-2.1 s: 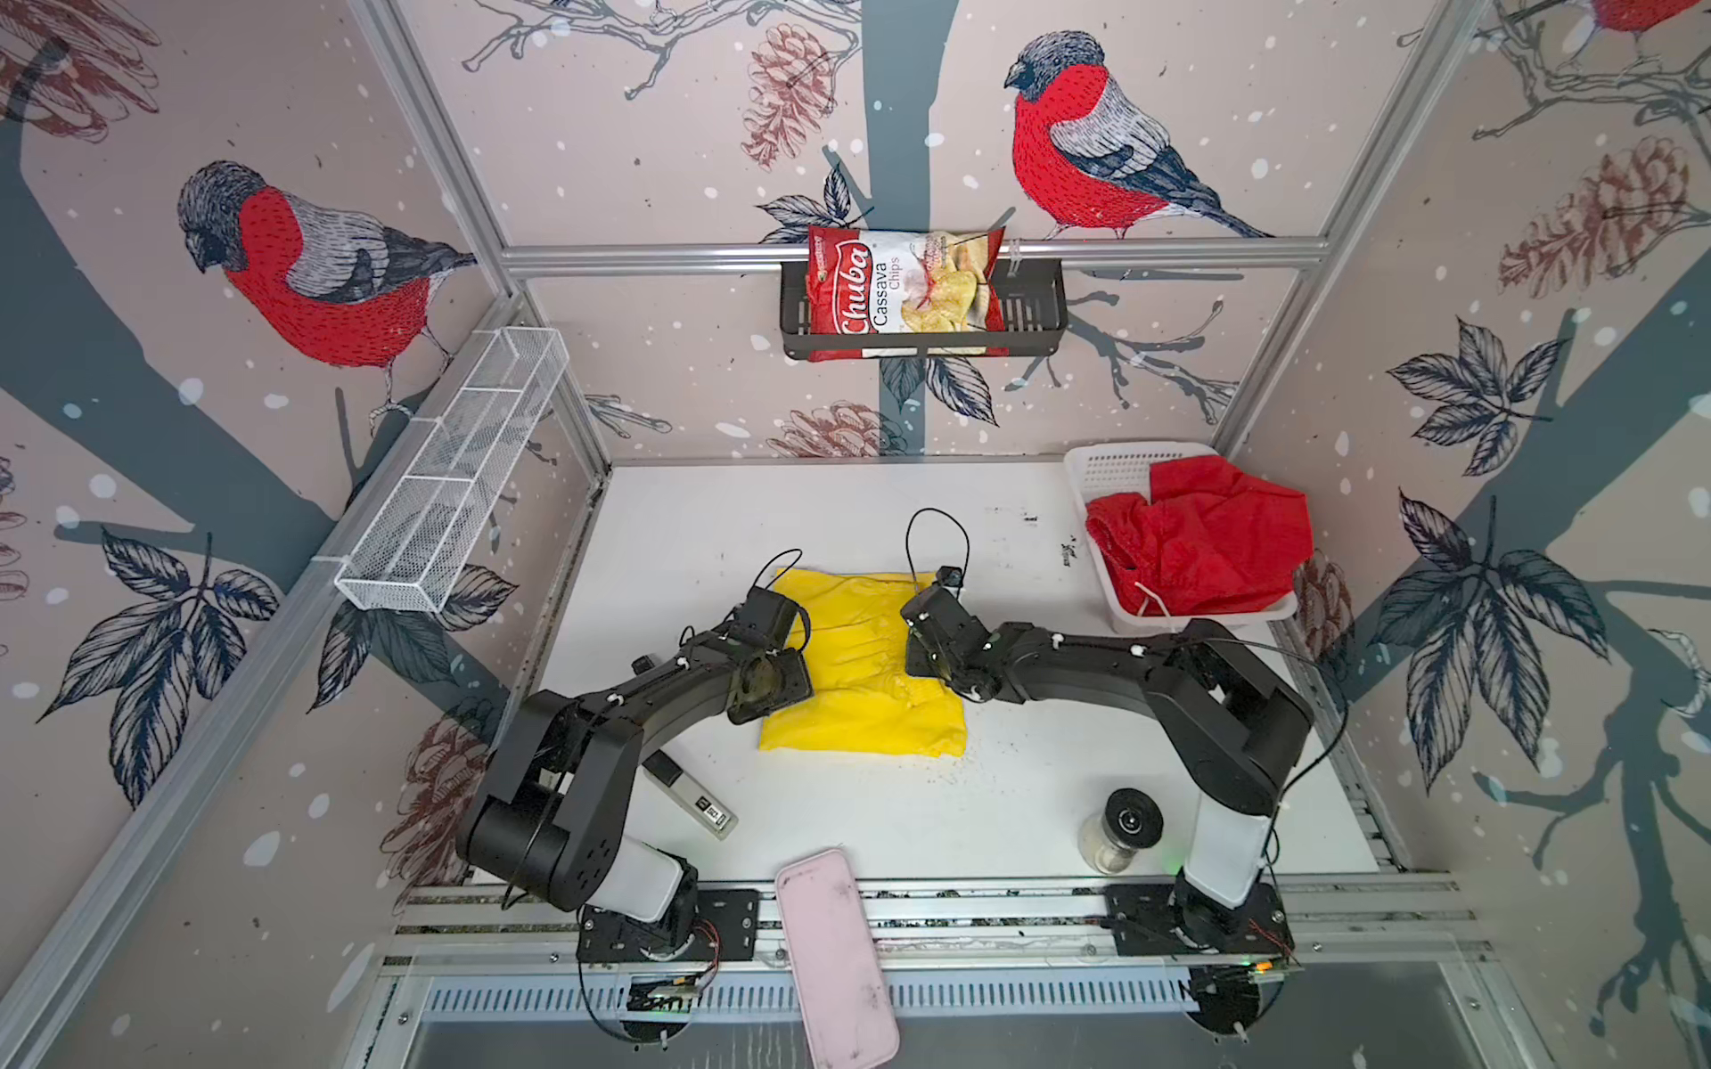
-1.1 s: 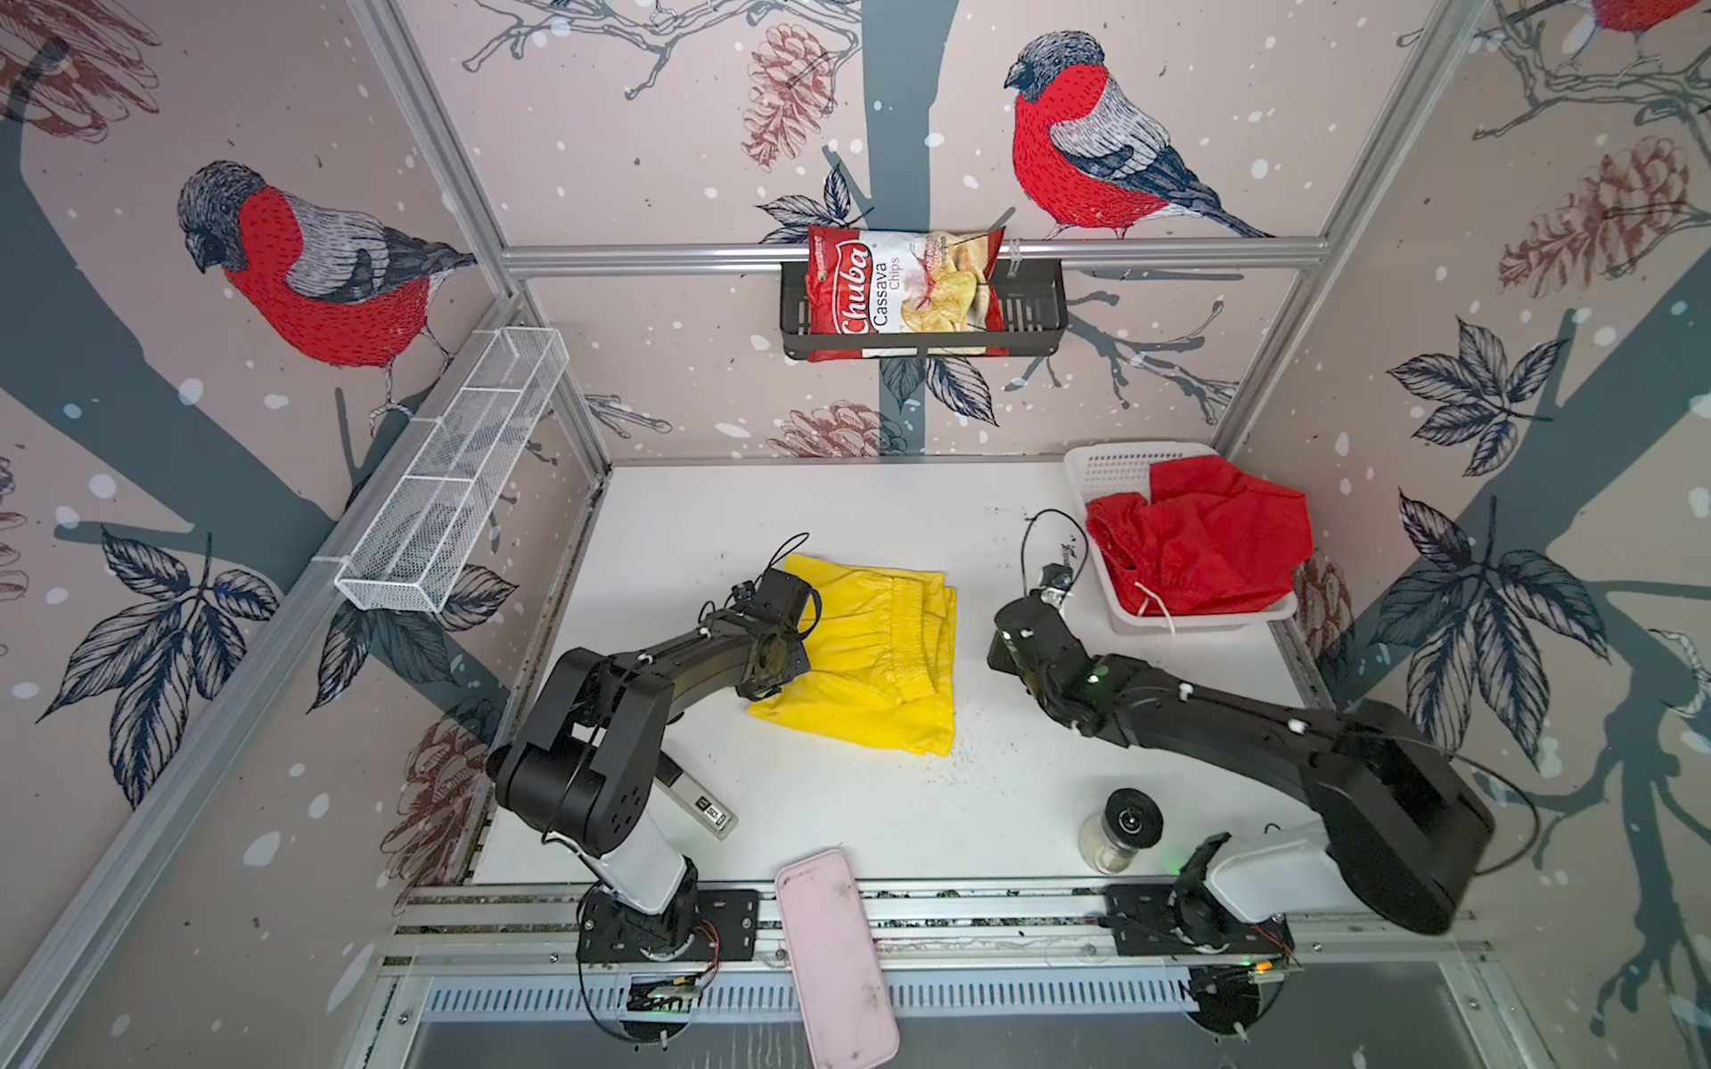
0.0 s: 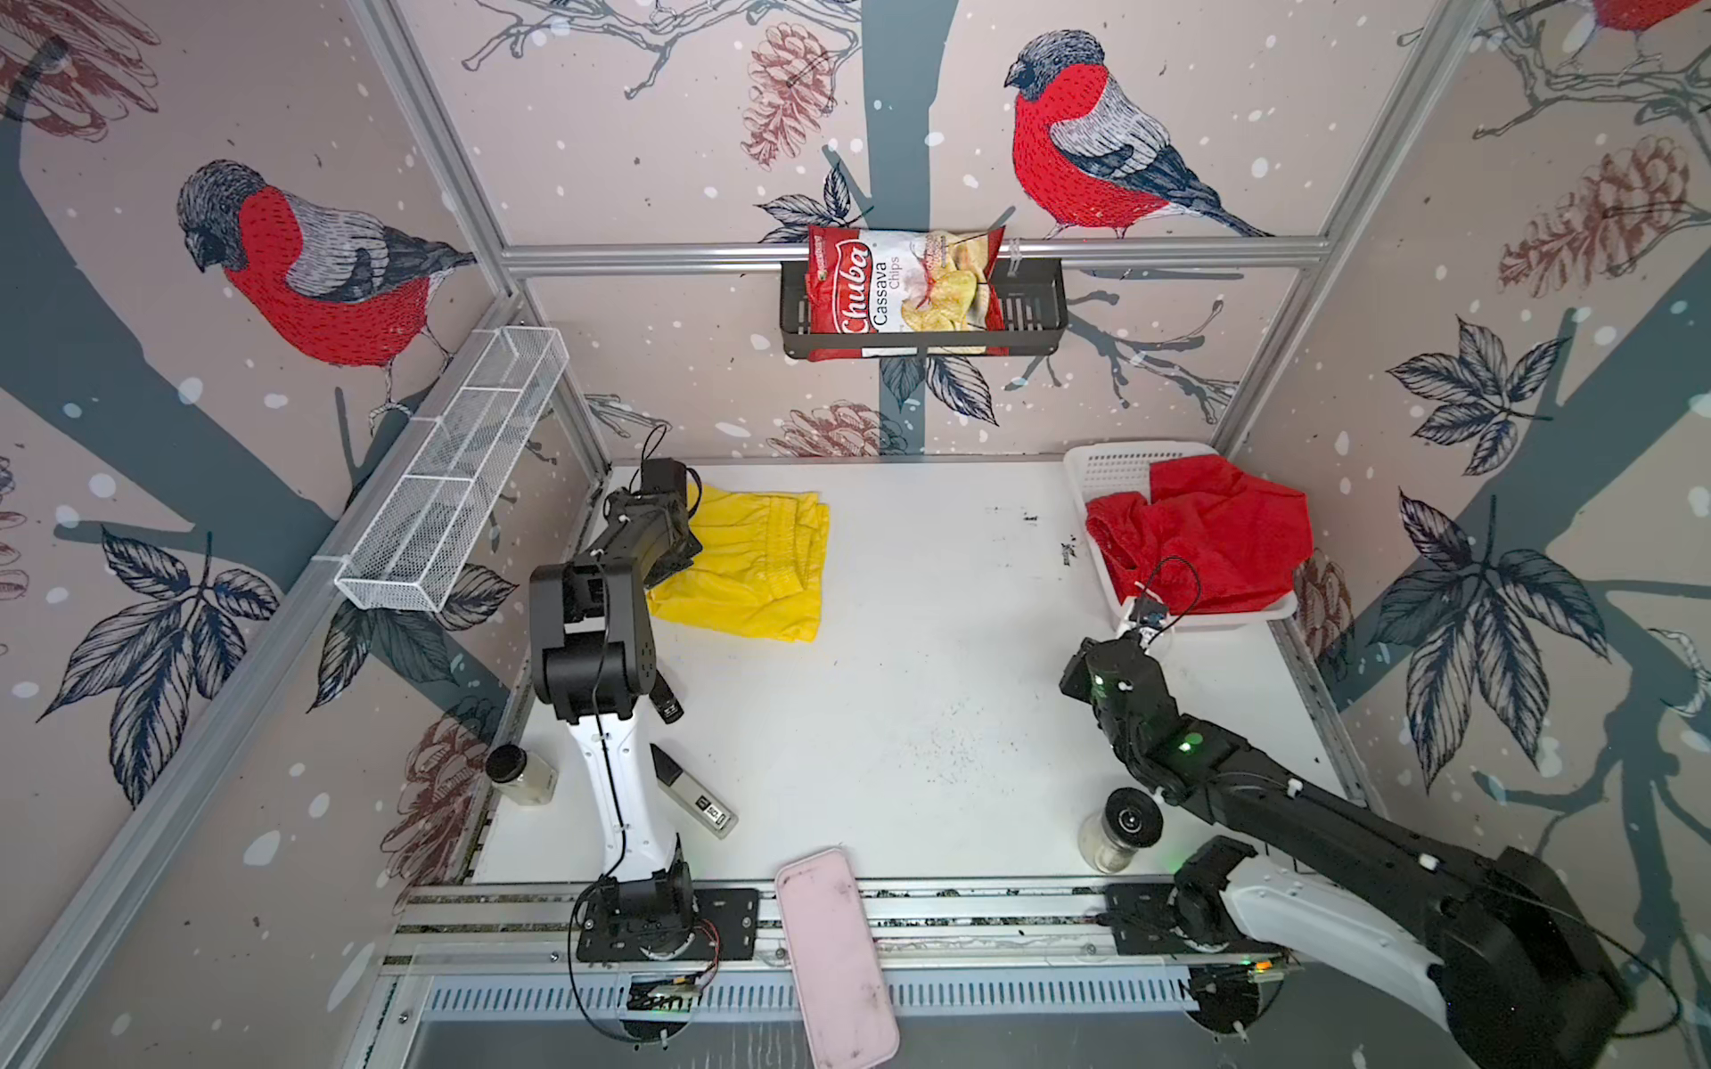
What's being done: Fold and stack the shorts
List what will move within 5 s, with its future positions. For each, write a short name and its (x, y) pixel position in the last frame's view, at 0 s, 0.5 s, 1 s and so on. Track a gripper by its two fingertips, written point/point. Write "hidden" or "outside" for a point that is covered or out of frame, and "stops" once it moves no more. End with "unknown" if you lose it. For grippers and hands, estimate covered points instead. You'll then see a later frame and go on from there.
yellow shorts: (738, 561) (719, 543) (715, 538) (705, 532) (694, 528) stops
red shorts: (1200, 537) (1200, 537) (1200, 537) (1200, 537) (1200, 537) (1200, 537) (1200, 537) (1200, 537) (1198, 535) (1185, 526) (1097, 485)
robot's left gripper: (659, 568)/(660, 567) (639, 554)/(641, 553) (637, 553)/(639, 552) (630, 543)/(632, 542) (610, 521)/(622, 509) (619, 524)/(645, 496) (736, 528)/(775, 513) (740, 550)/(780, 537) (739, 554)/(779, 540) (733, 554)/(770, 539) (722, 552)/(759, 536)
robot's right gripper: (1085, 642)/(1091, 644) (1080, 641)/(1086, 643) (1064, 633)/(1068, 635) (1054, 633)/(1057, 635) (1063, 641)/(1068, 643) (1043, 616)/(1078, 630) (1073, 555)/(1135, 588) (1163, 542)/(1223, 588) (1166, 558)/(1221, 598) (1201, 469)/(1204, 471) (1159, 289)/(1161, 290)

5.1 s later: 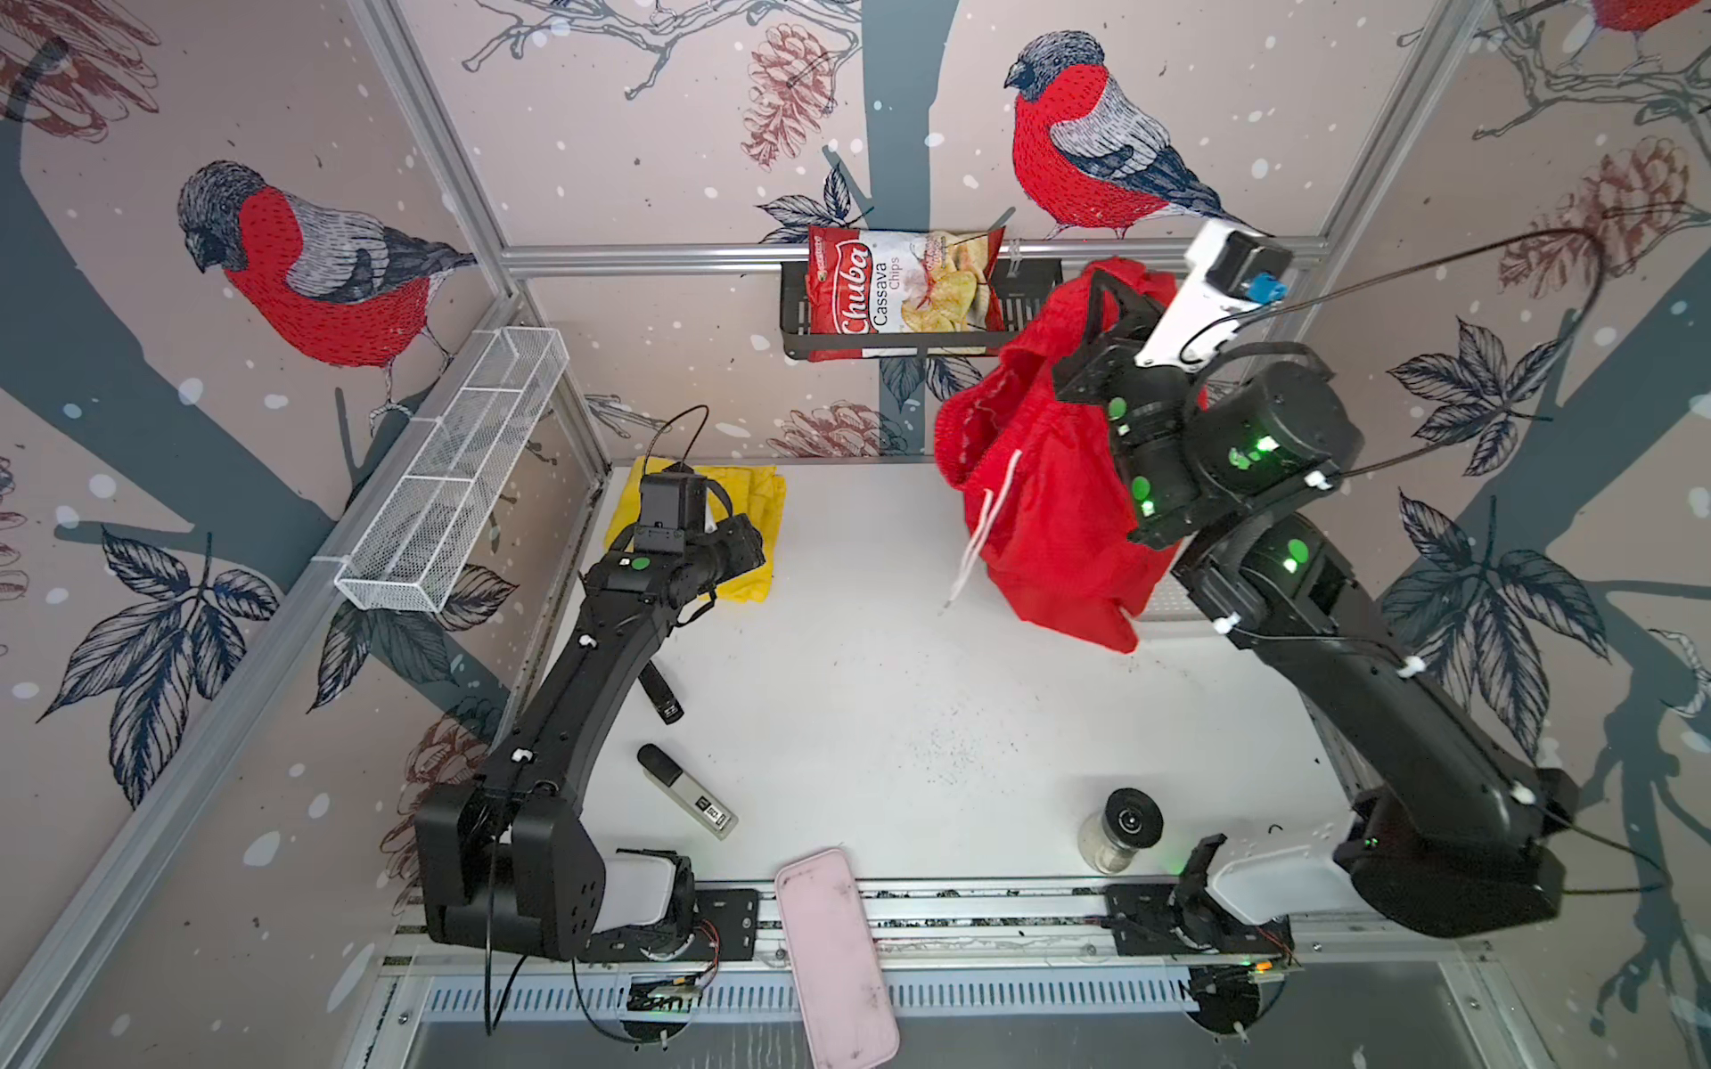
red shorts: (1067, 470) (949, 489) (1034, 484) (914, 636) (914, 636) (914, 636) (914, 636) (914, 628) (904, 599) (875, 587) (872, 593)
robot's left gripper: (722, 553)/(759, 537) (718, 557)/(755, 540) (720, 553)/(757, 535) (678, 577)/(725, 550) (742, 575)/(786, 550) (839, 559)/(878, 546) (818, 531)/(854, 521) (844, 516)/(846, 516) (840, 429)/(842, 429) (806, 502)/(807, 501) (830, 499)/(831, 498)
robot's right gripper: (1098, 269)/(1101, 270) (1044, 292)/(1049, 292) (946, 311)/(948, 311) (863, 516)/(896, 516) (990, 546)/(1042, 555) (1090, 589)/(1146, 610) (1095, 599)/(1150, 619) (1097, 603)/(1151, 624) (1098, 584)/(1140, 603) (1056, 614)/(1099, 634) (936, 591)/(996, 589)

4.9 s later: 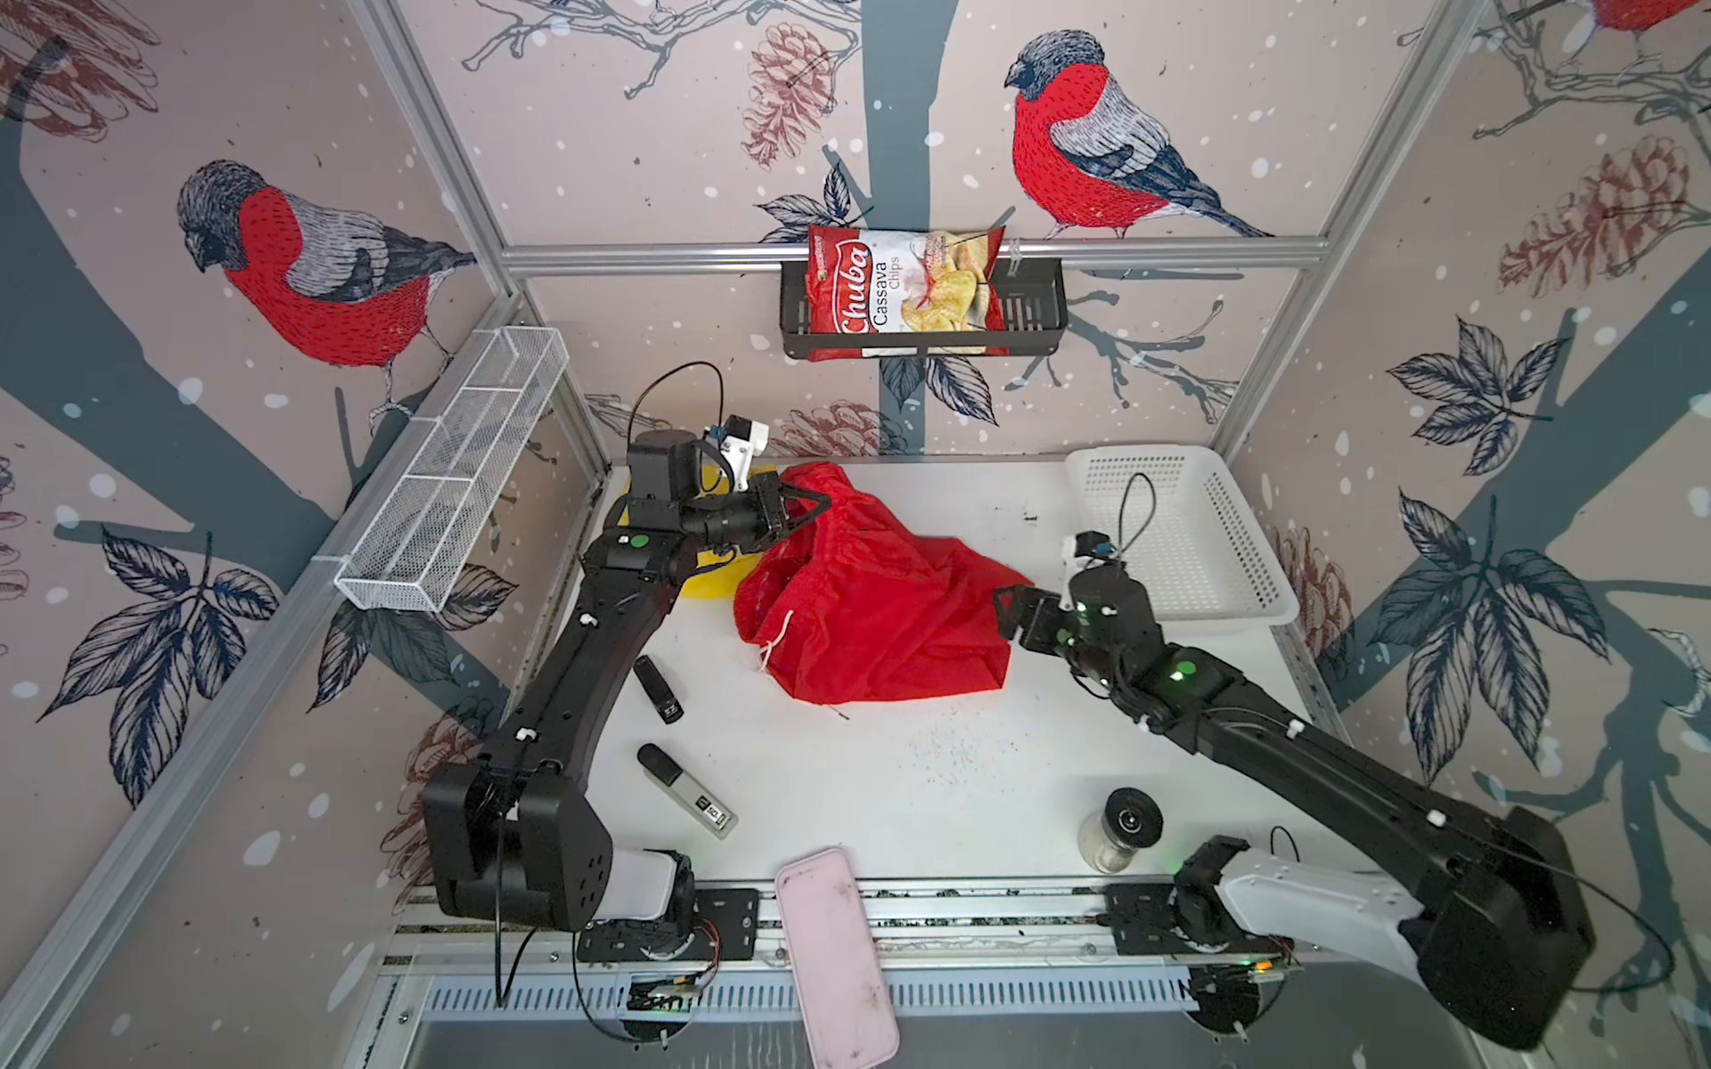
red shorts: (872, 593) (875, 593) (881, 597) (903, 614) (925, 631) (925, 631) (917, 615) (914, 617) (909, 617) (909, 605) (925, 567)
robot's left gripper: (827, 502)/(829, 501) (832, 504)/(833, 503) (824, 502)/(825, 501) (832, 528)/(858, 509) (881, 553)/(903, 543) (922, 549)/(923, 548) (851, 512)/(852, 511) (840, 521)/(841, 521) (799, 537)/(800, 537) (798, 537)/(799, 537) (796, 502)/(798, 501)
robot's right gripper: (995, 594)/(1046, 606) (833, 564)/(895, 546) (919, 520)/(920, 519) (962, 538)/(963, 538) (928, 536)/(929, 536) (916, 534)/(916, 534) (972, 538)/(1012, 546) (1024, 582)/(1064, 600) (1006, 573)/(1046, 589) (1011, 569)/(1012, 569) (1100, 477)/(1101, 478)

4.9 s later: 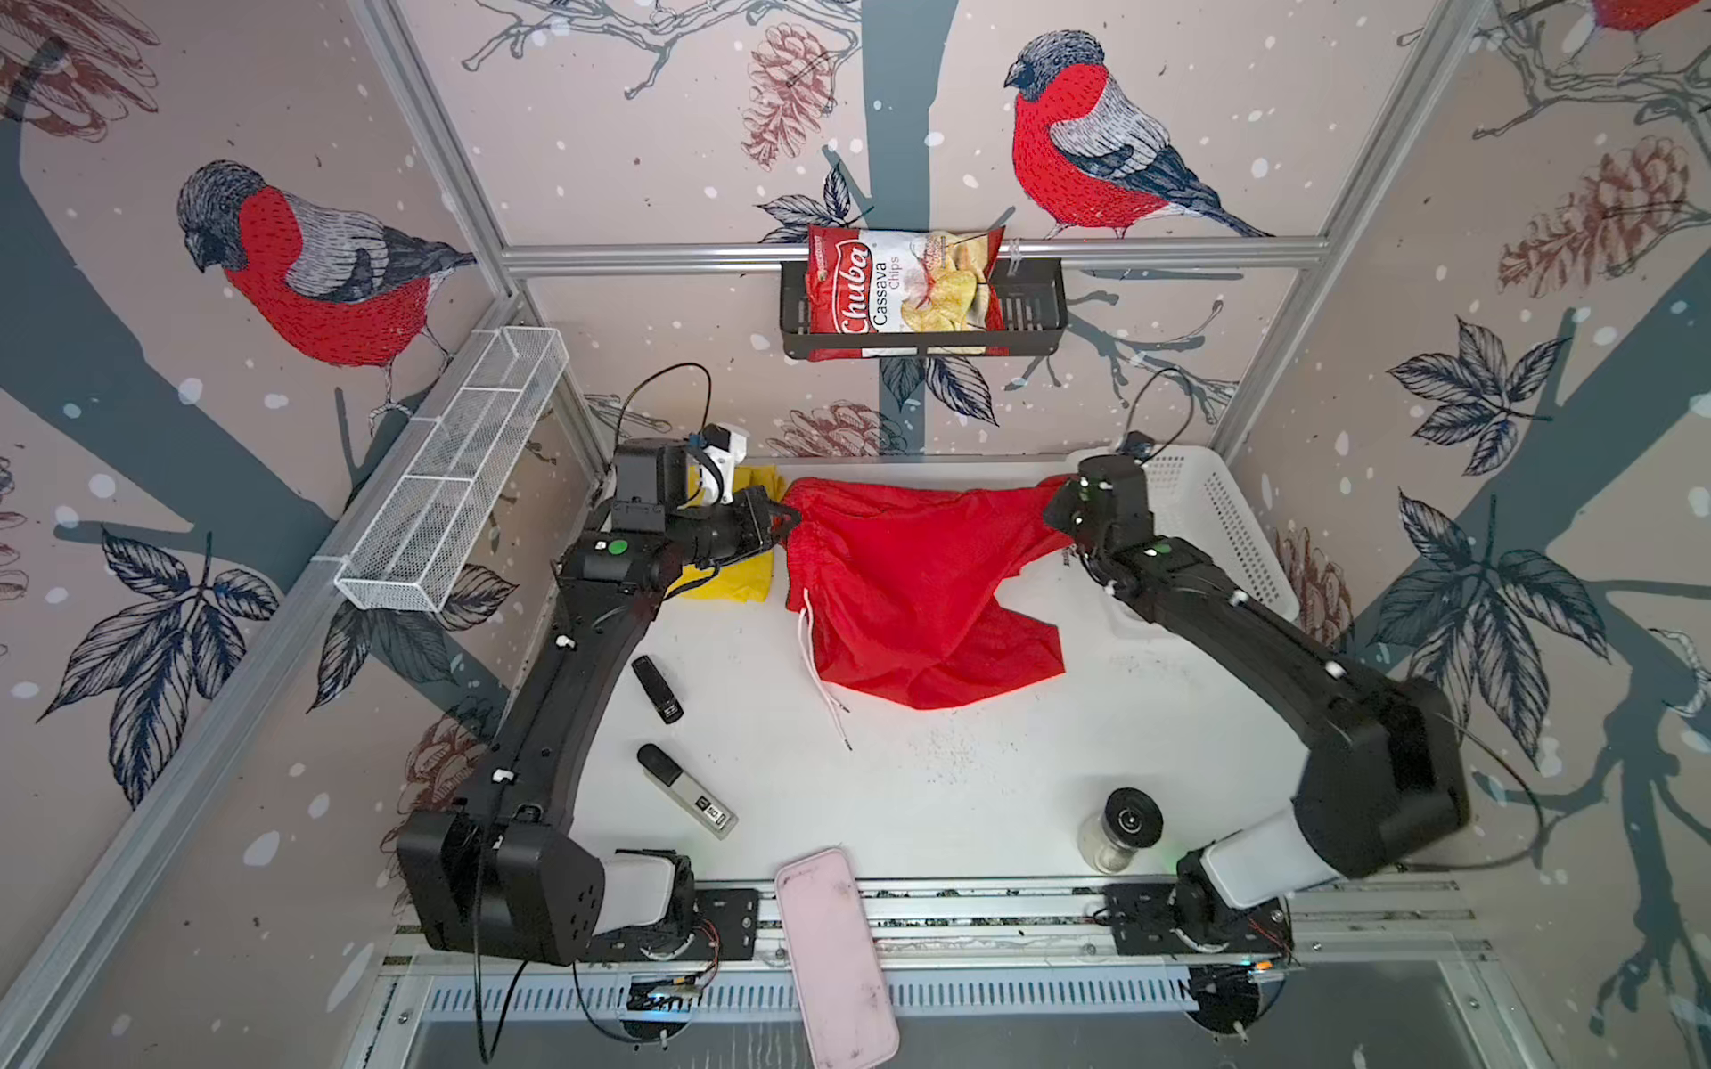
red shorts: (914, 583) (957, 513) (995, 493) (1045, 477) (970, 541) (921, 594) (902, 605) (896, 592) (889, 580) (891, 569) (895, 555)
robot's left gripper: (798, 516)/(799, 515) (787, 424)/(788, 423) (827, 356)/(828, 356) (803, 324)/(805, 324) (770, 400)/(771, 399) (758, 503)/(758, 503) (769, 478)/(770, 477) (748, 465)/(775, 442) (730, 515)/(777, 479) (717, 607)/(764, 577) (743, 640)/(760, 628)
robot's right gripper: (1072, 490)/(1073, 491) (1217, 446)/(1217, 447) (1294, 432)/(1295, 433) (1405, 410)/(1406, 411) (1272, 413)/(1273, 413) (1114, 518)/(1115, 518) (1077, 486)/(1078, 486) (1040, 435)/(1079, 448) (1044, 528)/(1103, 541) (1007, 654)/(1061, 660) (1047, 593)/(1049, 594)

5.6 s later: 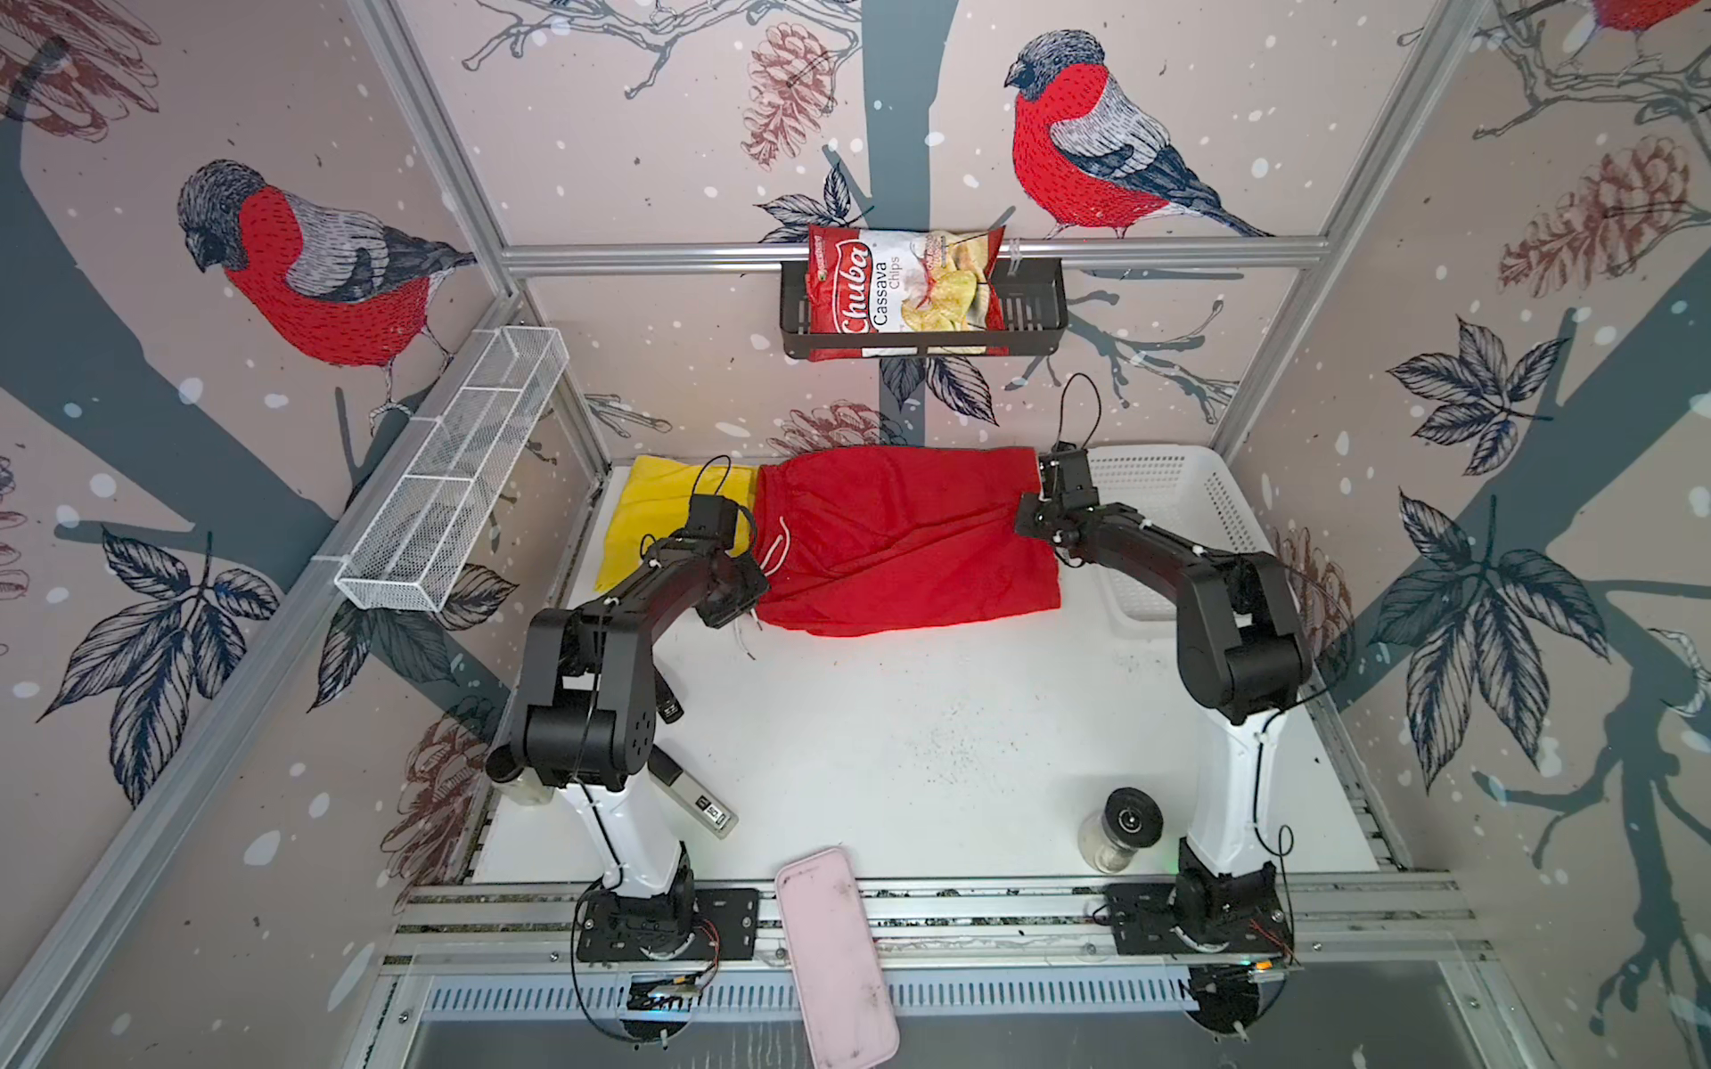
red shorts: (901, 540) (901, 543) (901, 543) (901, 543) (912, 537) (925, 540) (920, 583) (906, 633) stops
robot's left gripper: (749, 601)/(750, 600) (737, 617)/(770, 596) (742, 628)/(776, 605) (761, 618)/(764, 616) (764, 601)/(765, 600) (764, 569)/(765, 568) (743, 637)/(745, 636) (703, 677)/(742, 657) (711, 658)/(754, 632) (788, 650)/(793, 648) (802, 665)/(805, 663)
robot's right gripper: (1031, 512)/(1034, 513) (1026, 534)/(1070, 540) (1027, 624)/(1068, 633) (1028, 606)/(1028, 606) (1065, 594)/(1066, 594) (1104, 564)/(1104, 564) (1094, 671)/(1095, 672) (1095, 717)/(1134, 745) (1078, 661)/(1092, 666) (1073, 640)/(1076, 641) (1069, 627)/(1087, 632)

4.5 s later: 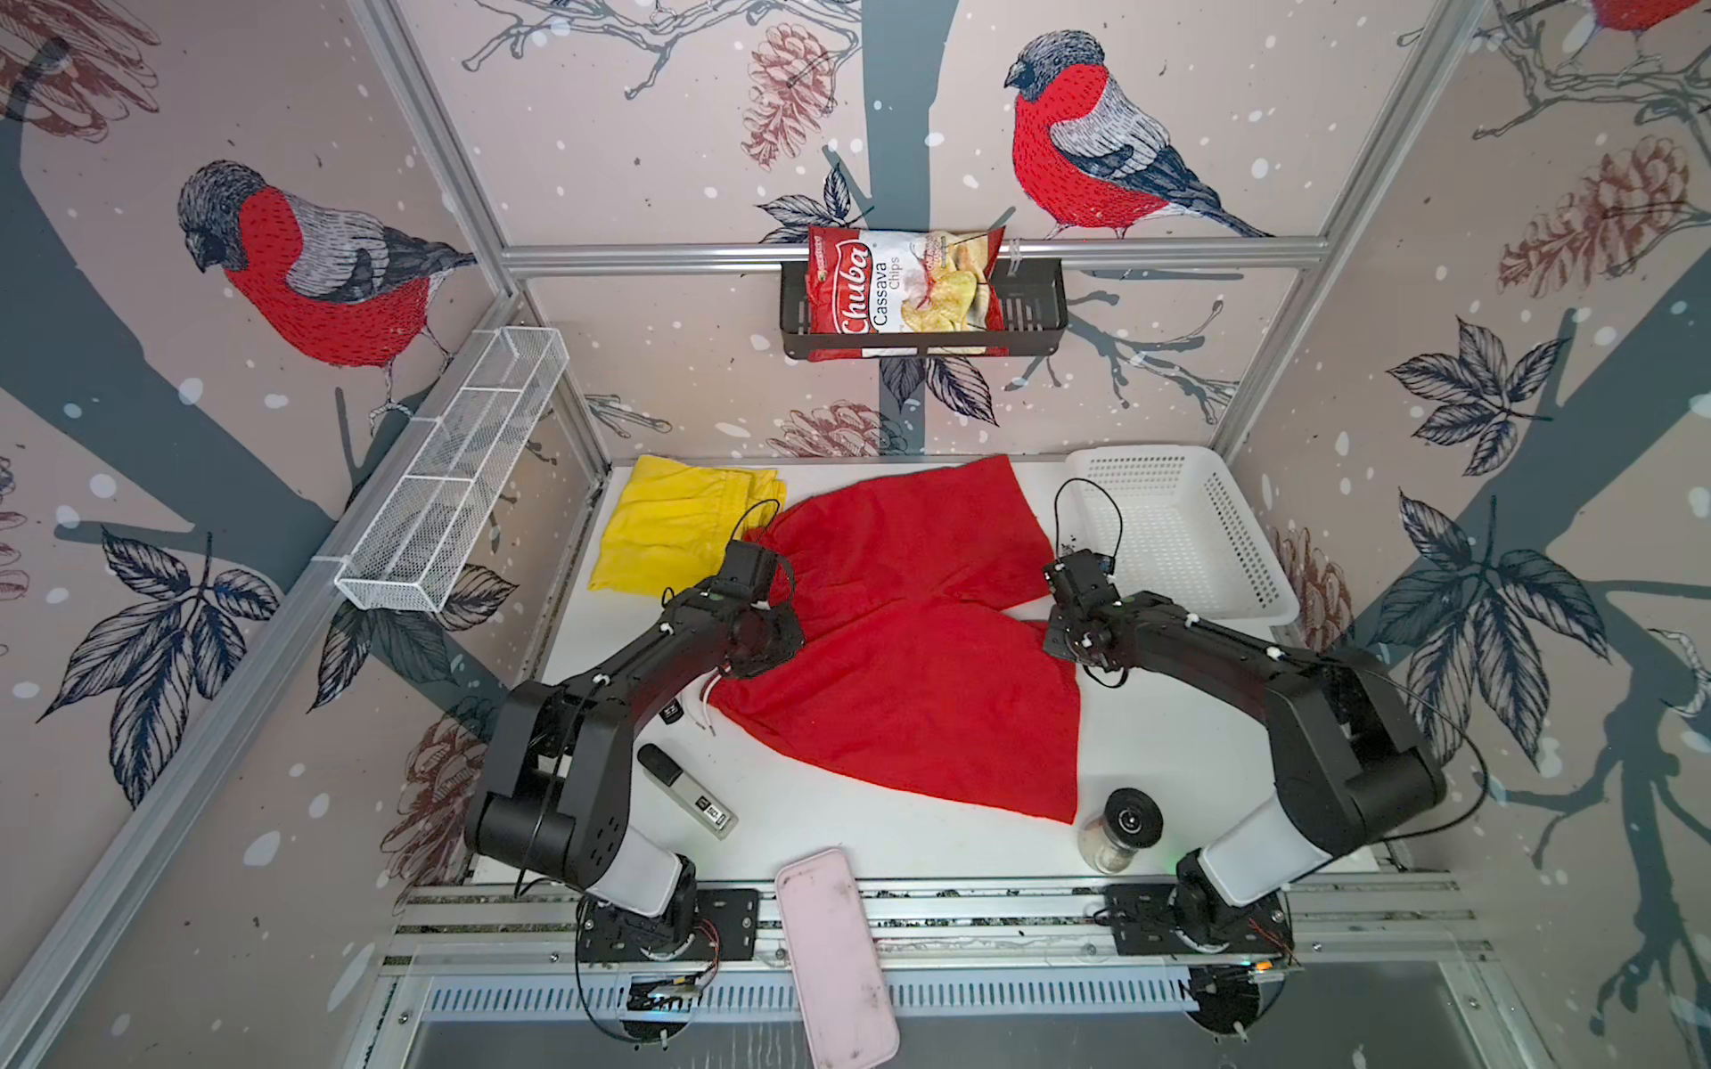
robot's left gripper: (788, 650)/(793, 648) (802, 665)/(805, 663) (803, 664)/(805, 662) (802, 669)/(804, 668) (803, 668)/(817, 661) (807, 625)/(834, 610) (791, 687)/(824, 672) (820, 711)/(854, 697) (813, 621)/(843, 606) (797, 641)/(802, 639) (774, 607)/(789, 599)
robot's right gripper: (1073, 640)/(1076, 641) (1069, 627)/(1087, 632) (1045, 623)/(1071, 631) (1068, 587)/(1070, 588) (1078, 568)/(1092, 570) (1008, 606)/(1026, 609) (1036, 681)/(1061, 688) (1088, 645)/(1119, 661) (1031, 574)/(1031, 574) (1010, 577)/(1011, 577) (1044, 557)/(1050, 558)

